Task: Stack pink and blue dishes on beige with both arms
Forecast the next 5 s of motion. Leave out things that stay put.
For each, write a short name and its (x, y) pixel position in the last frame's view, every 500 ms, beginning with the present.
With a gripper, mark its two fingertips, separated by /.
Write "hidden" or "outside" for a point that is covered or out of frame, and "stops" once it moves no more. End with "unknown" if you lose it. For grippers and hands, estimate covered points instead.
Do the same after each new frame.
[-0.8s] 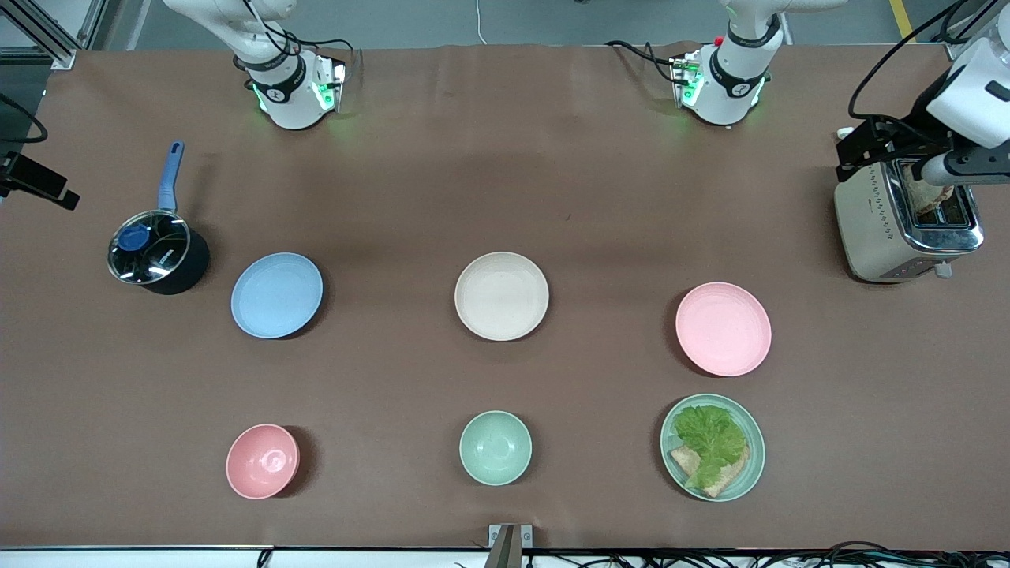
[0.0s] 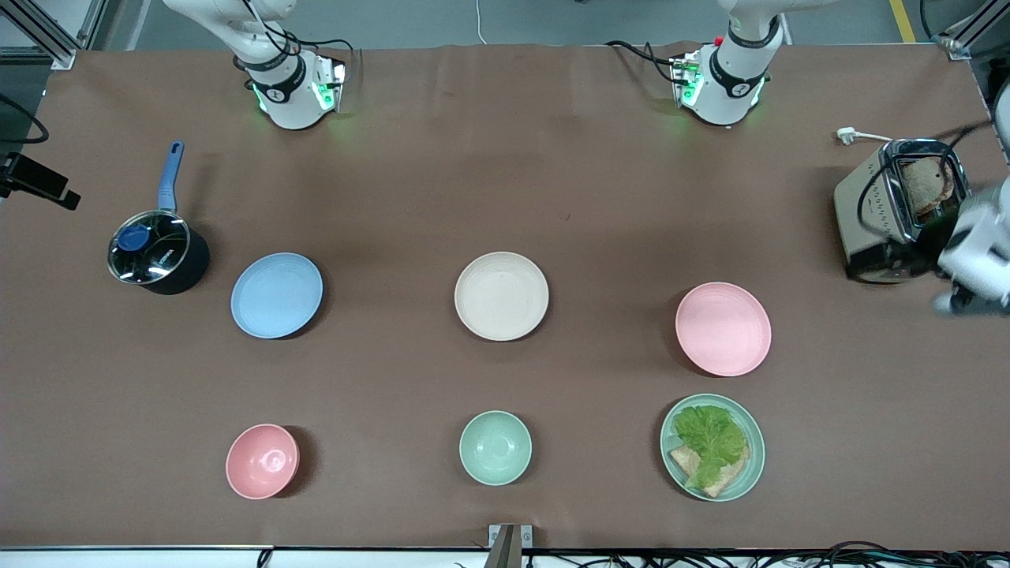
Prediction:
pink plate: (723, 328) (723, 328) (723, 328) (718, 325) (656, 314) (557, 295) (509, 291) (503, 296) stops
blue plate: (276, 295) (276, 295) (276, 295) (276, 295) (276, 295) (276, 295) (276, 295) (278, 298) (261, 301) (286, 305) (367, 306)
robot's left gripper: (848, 275)/(905, 272) (780, 311)/(822, 314) (760, 323)/(784, 327) (763, 325)/(766, 326) (721, 323)/(723, 324) (589, 279)/(591, 278) (549, 274)/(550, 274) (539, 288)/(554, 283) (638, 310)/(687, 294) (806, 262)/(873, 258) (877, 180)/(954, 182)
robot's right gripper: (13, 192)/(75, 203) (83, 260)/(138, 261) (157, 308)/(201, 301) (198, 323)/(236, 311) (213, 322)/(247, 313) (226, 317)/(250, 311) (233, 312)/(254, 306) (240, 310)/(246, 309) (226, 309)/(228, 308) (215, 306)/(217, 306) (350, 307)/(352, 307)

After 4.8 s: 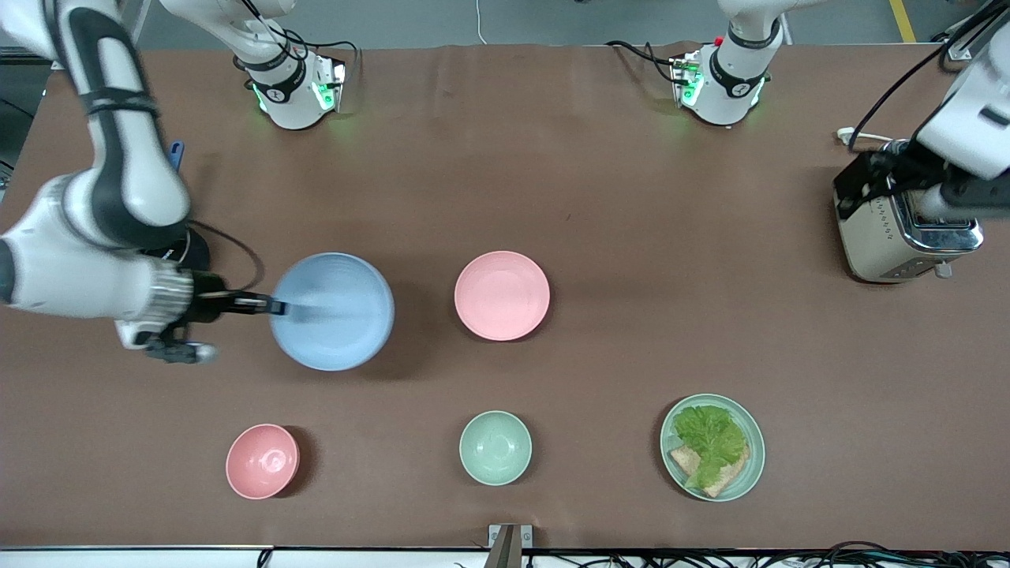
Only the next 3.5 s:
blue plate: (331, 311) (406, 302) (482, 292) (499, 291) stops
robot's left gripper: (843, 215)/(918, 215) (890, 170)/(966, 173) (893, 170)/(968, 172) (891, 170)/(967, 173) (874, 172)/(948, 176) (855, 174)/(927, 176) stops
robot's right gripper: (280, 308)/(282, 308) (415, 295)/(417, 295) (455, 283)/(457, 283) (461, 278)/(463, 279) (455, 280)/(469, 282) (384, 277)/(421, 281) (196, 252)/(243, 265) (46, 214)/(102, 227)

